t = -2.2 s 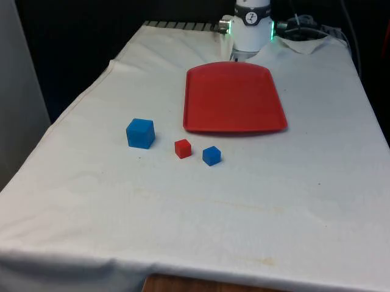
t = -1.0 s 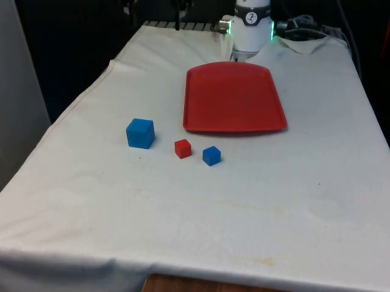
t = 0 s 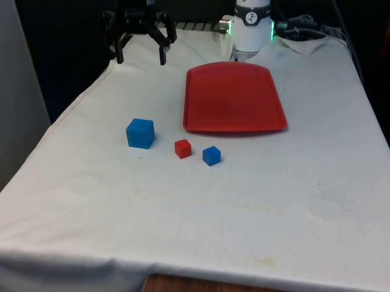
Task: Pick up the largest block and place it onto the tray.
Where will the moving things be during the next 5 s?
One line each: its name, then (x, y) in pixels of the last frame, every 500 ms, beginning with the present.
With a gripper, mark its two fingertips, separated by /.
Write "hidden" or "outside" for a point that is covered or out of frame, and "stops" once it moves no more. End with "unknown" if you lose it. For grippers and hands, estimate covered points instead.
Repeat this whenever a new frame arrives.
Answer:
large blue block: (141, 133) (141, 133) (141, 133) (141, 133) (141, 133) (141, 133) (141, 133) (141, 133) (141, 133) (139, 131) (136, 127)
black two-finger gripper: (120, 63)/(163, 64) (118, 80)/(160, 80) (116, 96)/(158, 96) (114, 108)/(155, 107) (115, 112)/(155, 113) (118, 118)/(156, 121) (117, 123)/(155, 127) (120, 128)/(156, 133) (122, 131)/(156, 135) (123, 128)/(152, 134) (124, 123)/(148, 130)

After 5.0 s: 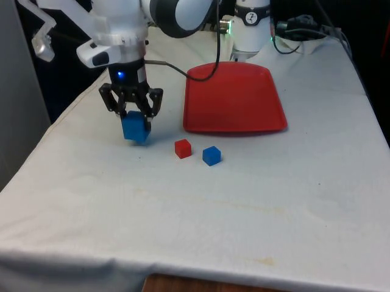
large blue block: (136, 127) (135, 112) (144, 99) (154, 86) (161, 81) (165, 76) (164, 72) (167, 70) (175, 71) (178, 75) (180, 79)
black two-finger gripper: (124, 123)/(148, 130) (122, 107)/(147, 116) (132, 93)/(158, 101) (140, 81)/(167, 90) (148, 77)/(175, 84) (152, 74)/(179, 79) (150, 73)/(177, 75) (153, 72)/(180, 73) (161, 74)/(188, 75) (164, 78)/(191, 78) (167, 82)/(193, 82)

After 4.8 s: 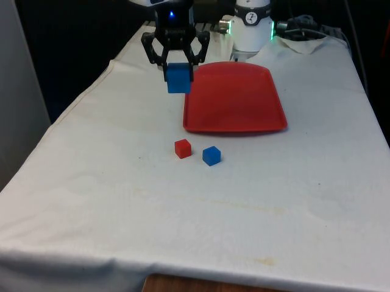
large blue block: (179, 78) (181, 80) (185, 80) (189, 80) (195, 84) (201, 87) (210, 92) (220, 95) (225, 96) (227, 96) (229, 97)
black two-finger gripper: (166, 81)/(192, 81) (168, 83)/(194, 83) (172, 83)/(198, 83) (175, 83)/(202, 82) (182, 87)/(208, 86) (189, 90)/(214, 89) (198, 96)/(223, 94) (208, 99)/(231, 96) (214, 100)/(236, 97) (216, 100)/(238, 97) (218, 100)/(240, 96)

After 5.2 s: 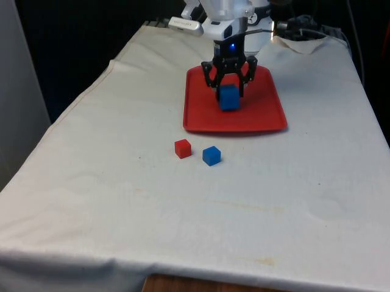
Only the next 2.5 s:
black two-finger gripper: (218, 100)/(241, 96) (212, 97)/(246, 93) (211, 95)/(247, 91) (207, 93)/(246, 88) (202, 91)/(243, 86) (199, 90)/(241, 85)

